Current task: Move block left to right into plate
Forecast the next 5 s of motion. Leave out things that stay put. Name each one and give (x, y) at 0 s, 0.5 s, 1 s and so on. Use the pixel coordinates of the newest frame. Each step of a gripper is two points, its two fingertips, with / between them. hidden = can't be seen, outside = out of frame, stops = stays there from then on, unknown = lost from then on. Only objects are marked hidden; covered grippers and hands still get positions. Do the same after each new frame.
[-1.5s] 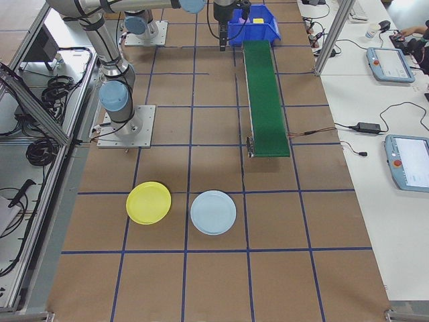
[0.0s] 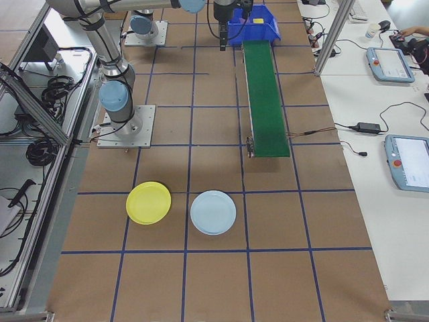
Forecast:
purple block: hidden hidden hidden hidden hidden (252, 19) (254, 33) (256, 44) (257, 48) (258, 52) (258, 56)
robot's left gripper: (251, 7)/(250, 16) (246, 15)/(246, 24) (245, 21)/(245, 27) (247, 21)/(247, 24) outside/(253, 1) (252, 16)/(252, 19) (254, 35)/(255, 40) (256, 35)/(258, 44) (259, 23)/(261, 32) (263, 2)/(265, 10) (263, 9)/(265, 18)

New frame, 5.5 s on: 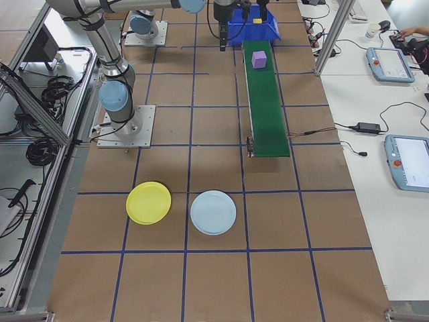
purple block: (259, 60) (260, 63) (260, 67) (261, 71) (261, 76) (262, 80) (262, 83) hidden hidden hidden hidden
yellow block: (258, 23) (259, 23) (260, 20) (263, 13) hidden hidden hidden hidden (258, 53) (259, 57) (260, 61)
robot's left gripper: (265, 17)/(266, 26) (261, 27)/(262, 30) (264, 19)/(265, 21) (268, 5)/(268, 7) (260, 25)/(261, 30) (258, 28)/(259, 35) (259, 7)/(260, 16) outside outside stops
robot's right gripper: (223, 36)/(223, 50) (223, 36)/(223, 50) (223, 36)/(223, 50) (223, 36)/(223, 50) (226, 39)/(226, 53) (236, 65)/(234, 81) (251, 101)/(251, 119) (261, 110)/(263, 128) (262, 112)/(266, 130) (262, 113)/(266, 131) (266, 115)/(269, 133)

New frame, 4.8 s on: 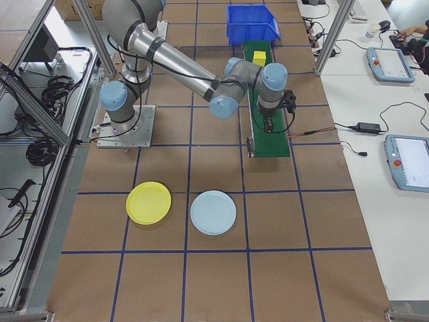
purple block: hidden (265, 111) (266, 114) (267, 120) (268, 125) (269, 131) (270, 140) (271, 166) (242, 198) (232, 207) (224, 214)
yellow block: (259, 59) (260, 63) (261, 67) (261, 71) (262, 76) (263, 80) (264, 85) (264, 91) (265, 96) (265, 101) (266, 106)
robot's right gripper: (264, 113)/(267, 131) (267, 117)/(270, 135) (268, 116)/(272, 134) (269, 115)/(272, 133) (268, 115)/(271, 133) (269, 124)/(271, 135) (272, 138)/(274, 144) (271, 163)/(272, 169) (244, 196)/(244, 203) (223, 201)/(222, 219) (220, 198)/(218, 220)

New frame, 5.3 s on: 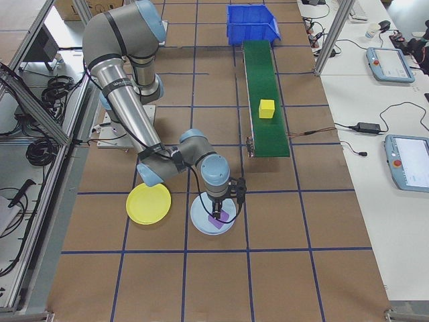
yellow block: (267, 109) (267, 113) (268, 119) (269, 125) (269, 131) (270, 136) (264, 140) (249, 144) (220, 160) (185, 180) (157, 195)
robot's right gripper: (221, 189)/(220, 211) (248, 159)/(248, 179) (267, 131)/(266, 150) (276, 120)/(274, 140) (279, 117)/(276, 136) (279, 131)/(278, 138) (274, 139)/(274, 144) (255, 142)/(255, 147) (215, 170)/(214, 175) (179, 191)/(178, 196) (162, 188)/(157, 209)

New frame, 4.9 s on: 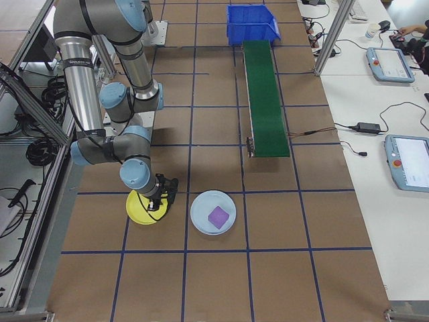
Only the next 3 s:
robot's right gripper: (163, 190)/(159, 207) (162, 187)/(155, 209) (166, 183)/(158, 204) (190, 152)/(182, 172) (215, 107)/(208, 124) (222, 72)/(219, 87) (236, 51)/(236, 66)

